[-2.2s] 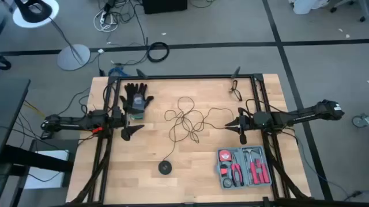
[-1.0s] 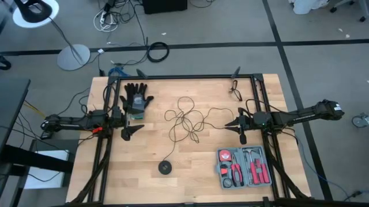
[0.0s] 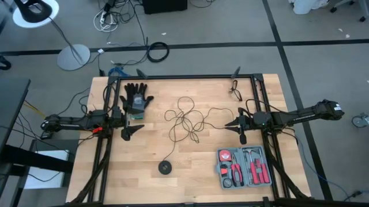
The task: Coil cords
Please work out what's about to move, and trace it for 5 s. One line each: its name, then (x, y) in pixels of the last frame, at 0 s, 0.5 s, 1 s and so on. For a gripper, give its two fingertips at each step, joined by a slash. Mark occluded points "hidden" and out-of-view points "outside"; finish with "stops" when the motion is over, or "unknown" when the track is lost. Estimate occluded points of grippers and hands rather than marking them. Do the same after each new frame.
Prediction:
robot's left gripper: (144, 112)/(144, 125) (144, 112)/(144, 125) (144, 112)/(144, 125) (144, 112)/(144, 125) (144, 112)/(144, 125) (144, 112)/(144, 125) (140, 107)/(138, 120) (133, 98)/(131, 109) (142, 105)/(144, 112) (151, 114)/(153, 121) (158, 127)/(159, 132)

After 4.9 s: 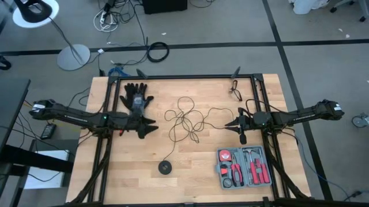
black cord spool: (165, 167) (165, 167) (165, 167) (165, 167) (165, 167) (166, 168) (168, 158) (169, 142) (171, 134) (172, 128) (173, 124)
robot's left gripper: (156, 123)/(159, 128) (156, 144)/(158, 147) (156, 157)/(158, 160) (160, 165)/(163, 168) (161, 165)/(163, 168) (163, 165)/(163, 165) (167, 159)/(167, 159) (168, 143)/(168, 143) (170, 139)/(170, 139) (171, 132)/(171, 132) (174, 128)/(174, 128)

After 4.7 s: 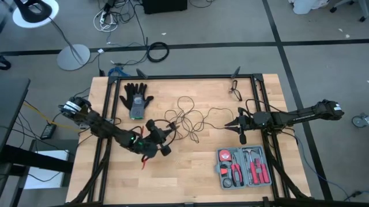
black cord spool: (172, 126) (175, 123) (179, 122) (180, 123) (180, 123) (180, 124) (180, 125) (180, 126) (180, 128) (179, 129) (173, 118)
robot's left gripper: (172, 130)/(172, 130) (175, 127)/(175, 127) (177, 125)/(177, 125) (178, 125)/(178, 125) (179, 126)/(179, 126) (180, 126)/(180, 126) (179, 126)/(180, 129) (173, 124)/(174, 127) (176, 126)/(176, 129) (176, 126)/(176, 126) (168, 115)/(168, 115)
robot's right gripper: (225, 127)/(225, 125) (223, 120)/(223, 118) (215, 123)/(215, 122) (194, 115)/(194, 112) (183, 120)/(183, 115) (184, 123)/(184, 122) (184, 122)/(184, 122) (183, 124)/(183, 124) (182, 125)/(182, 125) (181, 126)/(181, 125) (193, 117)/(193, 116)

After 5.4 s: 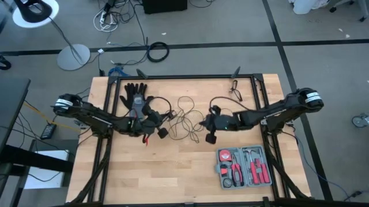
robot's right gripper: (199, 125)/(199, 125) (180, 130)/(180, 129) (166, 133)/(167, 129) (166, 134)/(167, 130) (166, 132)/(167, 130) (166, 132)/(166, 129) (165, 129)/(165, 127) (164, 130)/(165, 127) (163, 127)/(164, 125) (164, 126)/(164, 126) (170, 123)/(170, 123)

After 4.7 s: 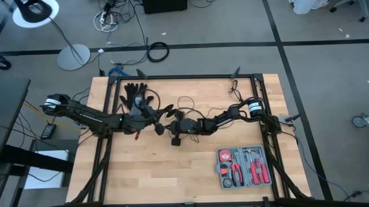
black cord spool: (171, 111) (167, 114) (169, 115) (167, 109) (162, 108) (162, 105) (163, 101) (164, 97) (166, 97) stops
robot's left gripper: (165, 110)/(165, 110) (162, 113)/(162, 113) (165, 116)/(165, 116) (163, 108)/(163, 108) (157, 109)/(157, 109) (157, 106)/(157, 106) (158, 98)/(158, 98) (159, 97)/(159, 97) (159, 97)/(159, 97) (161, 99)/(161, 99) (162, 99)/(162, 99)
robot's right gripper: (165, 128)/(165, 127) (176, 117)/(176, 117) (189, 110)/(189, 110) (174, 128)/(174, 127) (174, 130)/(175, 126) (171, 117)/(172, 113) (169, 116)/(170, 112) (168, 110)/(169, 106) (172, 111)/(172, 108) (181, 128)/(181, 126) (181, 120)/(181, 119)

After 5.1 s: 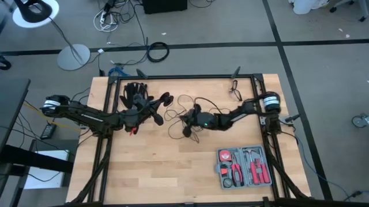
robot's left gripper: (162, 99)/(162, 99) (162, 100)/(162, 100) (162, 99)/(162, 99) (162, 99)/(162, 99) (162, 101)/(162, 101) (162, 102)/(162, 102) (164, 100)/(164, 100) (168, 103)/(168, 103) (167, 101)/(167, 101) (167, 102)/(167, 102) (166, 104)/(166, 104)
robot's right gripper: (177, 117)/(177, 117) (167, 116)/(169, 112) (167, 118)/(168, 114) (167, 115)/(167, 115) (162, 120)/(162, 120) (165, 116)/(165, 116) (167, 118)/(167, 118) (165, 117)/(165, 117) (167, 117)/(167, 117) (164, 116)/(164, 116) (166, 113)/(166, 113)

